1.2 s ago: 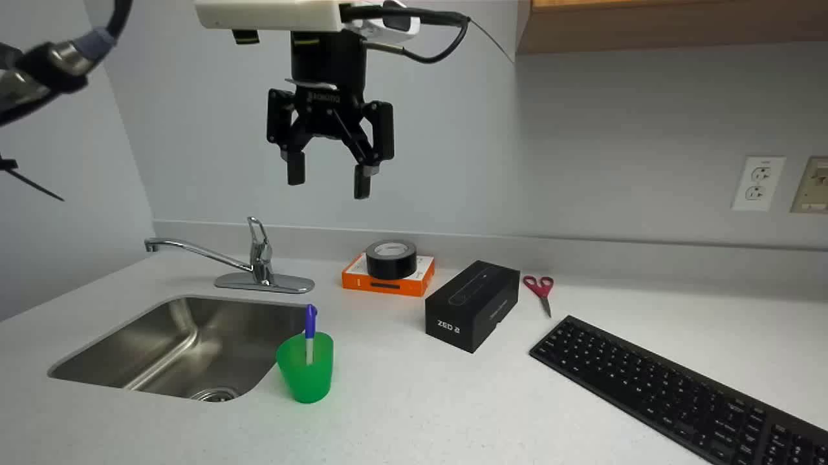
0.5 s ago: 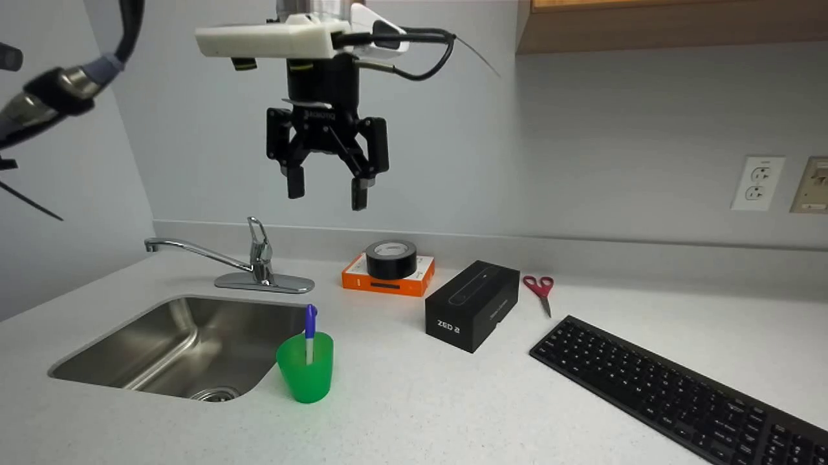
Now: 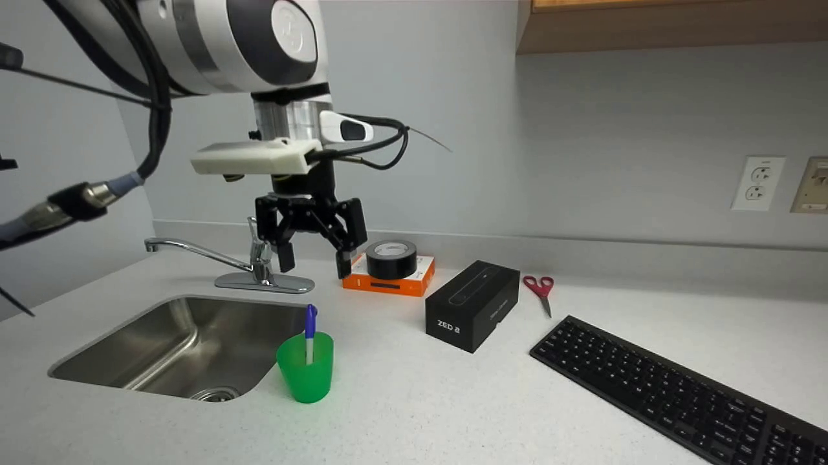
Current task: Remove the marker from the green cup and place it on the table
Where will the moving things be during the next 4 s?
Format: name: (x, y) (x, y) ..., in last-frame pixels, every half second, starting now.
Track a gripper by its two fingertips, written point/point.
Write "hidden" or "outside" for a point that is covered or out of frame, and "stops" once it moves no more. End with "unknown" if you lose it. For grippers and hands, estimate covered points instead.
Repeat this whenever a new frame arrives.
marker with blue cap: (309, 346) (309, 346) (309, 346) (309, 346) (309, 346) (328, 350) (347, 354) (364, 363) (374, 386)
gripper: (344, 275)/(291, 269) (341, 296)/(288, 291) (340, 304)/(290, 298) (333, 318)/(288, 311) (321, 324)/(302, 321) (322, 305)/(313, 304) (351, 271)/(341, 269) (382, 341)/(373, 339) (403, 352)/(388, 348)

